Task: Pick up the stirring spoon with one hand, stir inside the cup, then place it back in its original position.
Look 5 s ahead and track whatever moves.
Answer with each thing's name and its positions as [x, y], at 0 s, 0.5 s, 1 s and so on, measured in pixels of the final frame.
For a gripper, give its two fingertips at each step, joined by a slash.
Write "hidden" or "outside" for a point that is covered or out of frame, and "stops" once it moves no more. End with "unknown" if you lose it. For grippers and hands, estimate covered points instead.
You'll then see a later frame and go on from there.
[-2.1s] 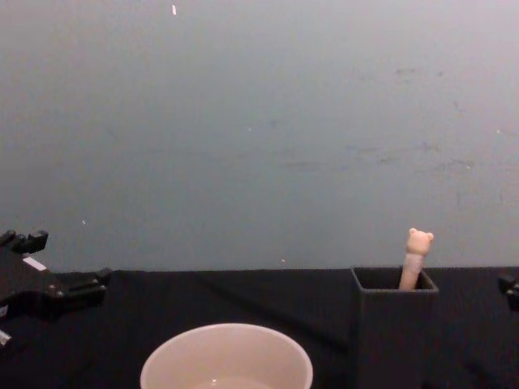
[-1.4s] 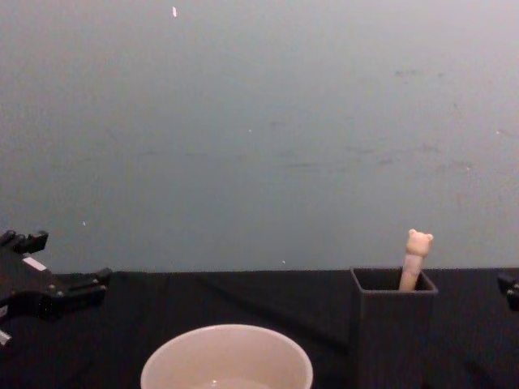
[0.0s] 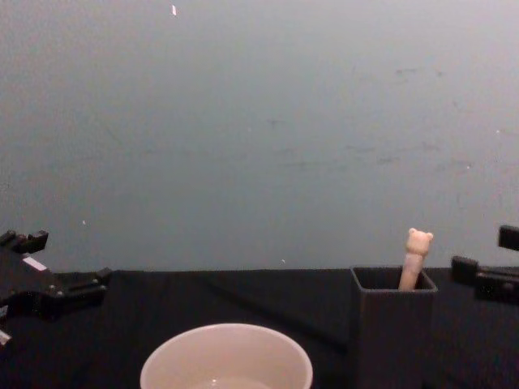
spoon with bear-shaped handle: [400, 314] [400, 314] [400, 314] [400, 314] [400, 314] [400, 314] [405, 314] [410, 314] [411, 294] [410, 239] [384, 173]
robot's right gripper: [457, 267]/[503, 236] [412, 266]/[457, 238] [398, 255]/[443, 233] [395, 261]/[438, 242] [395, 261]/[439, 241] [399, 258]/[433, 243] [411, 254]/[425, 247] [414, 253]/[424, 248] [416, 238]/[426, 234] [424, 176]/[434, 175] [414, 80]/[424, 82]

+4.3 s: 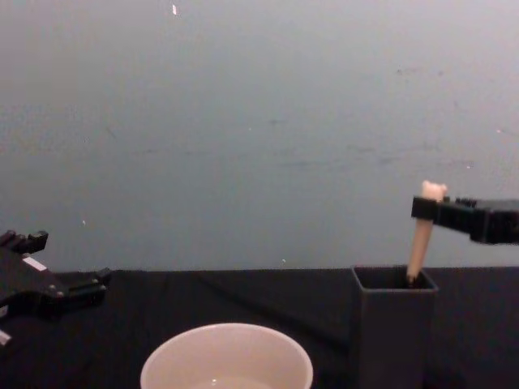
spoon with bear-shaped handle: [412, 274] [407, 186] [349, 152] [289, 237] [254, 311] [217, 337] [210, 316] [245, 305] [248, 320] [223, 348] [213, 339]
robot's right gripper: [420, 207]/[430, 206] [425, 114]/[434, 116] [370, 79]/[380, 82] [298, 157]/[309, 155] [252, 241]/[263, 233] [206, 264]/[219, 255] [193, 250]/[206, 242] [236, 234]/[249, 228] [273, 254]/[284, 248] [229, 286]/[242, 278] [191, 279]/[205, 272]

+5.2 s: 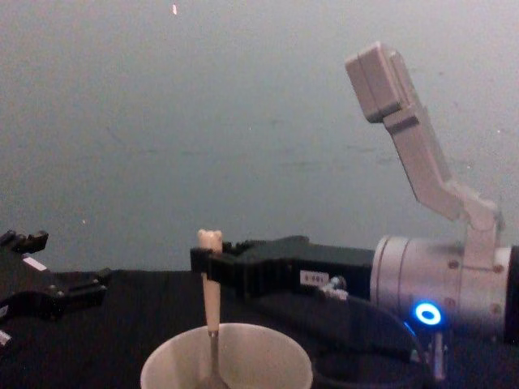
spoon with bear-shaped handle: [212, 325] [251, 309] [262, 327] [226, 342] [221, 320] [234, 295] [232, 316] [231, 336] [207, 329] [237, 294] [270, 307]
robot's right gripper: [201, 257]/[214, 251] [241, 239]/[254, 235] [264, 255]/[276, 250] [220, 274]/[233, 267] [184, 252]/[198, 247] [224, 228]/[237, 224] [266, 237]/[278, 233] [236, 262]/[248, 257] [187, 254]/[201, 248] [235, 221]/[248, 218] [271, 233]/[283, 229]

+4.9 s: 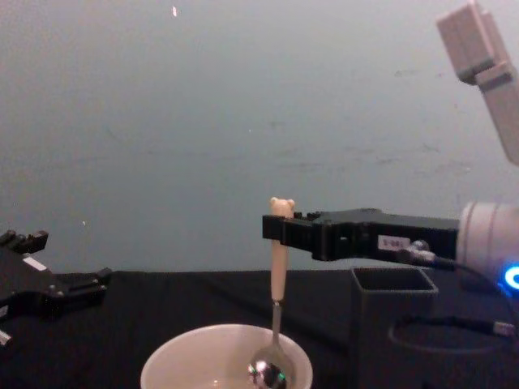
spoon with bear-shaped handle: [276, 297] [246, 344] [221, 315] [257, 259] [309, 196] [364, 155] [408, 166] [415, 209] [406, 252] [403, 284] [405, 301]
robot's right gripper: [271, 226]/[283, 222] [242, 271]/[255, 264] [204, 248]/[219, 242] [241, 213]/[254, 210] [305, 138]/[318, 140] [384, 76]/[396, 81] [433, 91]/[444, 95] [423, 136]/[434, 138] [407, 188]/[418, 188] [404, 223]/[416, 222] [406, 243]/[418, 242]

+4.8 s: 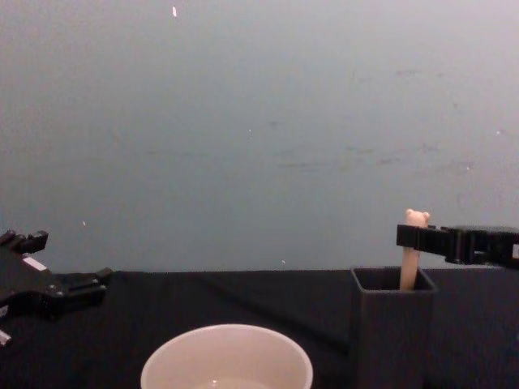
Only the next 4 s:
spoon with bear-shaped handle: [405, 298] [406, 304] [408, 309] stops
robot's right gripper: [405, 237]/[417, 236] [407, 249]/[419, 247] [407, 248]/[419, 247] [393, 248]/[428, 244] [386, 239]/[436, 233] [443, 137]/[508, 134] [463, 257]/outside [461, 288]/outside [461, 285]/outside

